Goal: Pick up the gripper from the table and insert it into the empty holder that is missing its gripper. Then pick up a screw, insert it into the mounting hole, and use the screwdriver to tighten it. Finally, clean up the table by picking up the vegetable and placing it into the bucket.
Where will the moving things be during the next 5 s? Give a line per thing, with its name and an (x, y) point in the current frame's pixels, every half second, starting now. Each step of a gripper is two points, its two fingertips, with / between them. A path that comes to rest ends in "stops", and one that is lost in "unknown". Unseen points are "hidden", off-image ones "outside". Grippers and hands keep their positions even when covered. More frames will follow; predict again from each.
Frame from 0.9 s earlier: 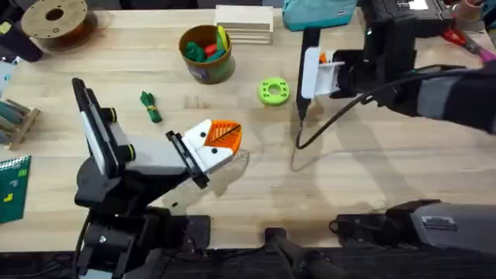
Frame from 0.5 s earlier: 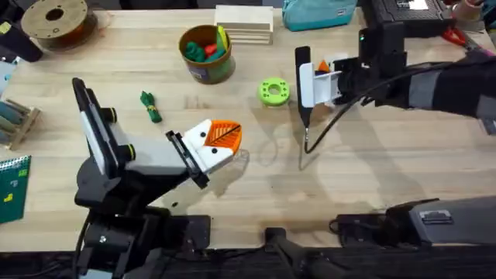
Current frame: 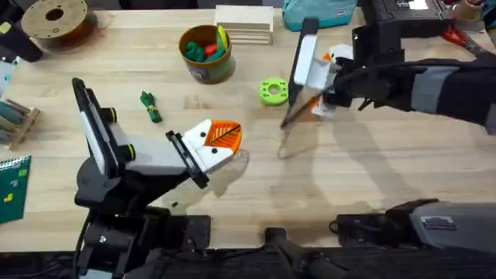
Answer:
green toy vegetable: (151, 107) (151, 107) (151, 107) (151, 107) (151, 107) (152, 107) (157, 106) (146, 50) (206, 47) (205, 50) (203, 53)
left gripper: (240, 125)/(241, 127) (226, 105)/(256, 140) (173, 94)/(210, 93) (137, 99)/(177, 83) (128, 105)/(164, 88) (140, 114)/(168, 100) (152, 109)/(158, 106) (140, 47)/(146, 44) (202, 44)/(208, 42) (195, 43)/(215, 36) (188, 43)/(222, 31)
right gripper: (304, 105)/(316, 58) (286, 83)/(317, 61) (290, 86)/(315, 71) (294, 89)/(313, 78) (295, 91)/(312, 80) (295, 91)/(312, 80) (295, 91)/(312, 80) (295, 89)/(312, 79) (295, 89)/(312, 79) (301, 93)/(319, 82) (307, 98)/(325, 85)

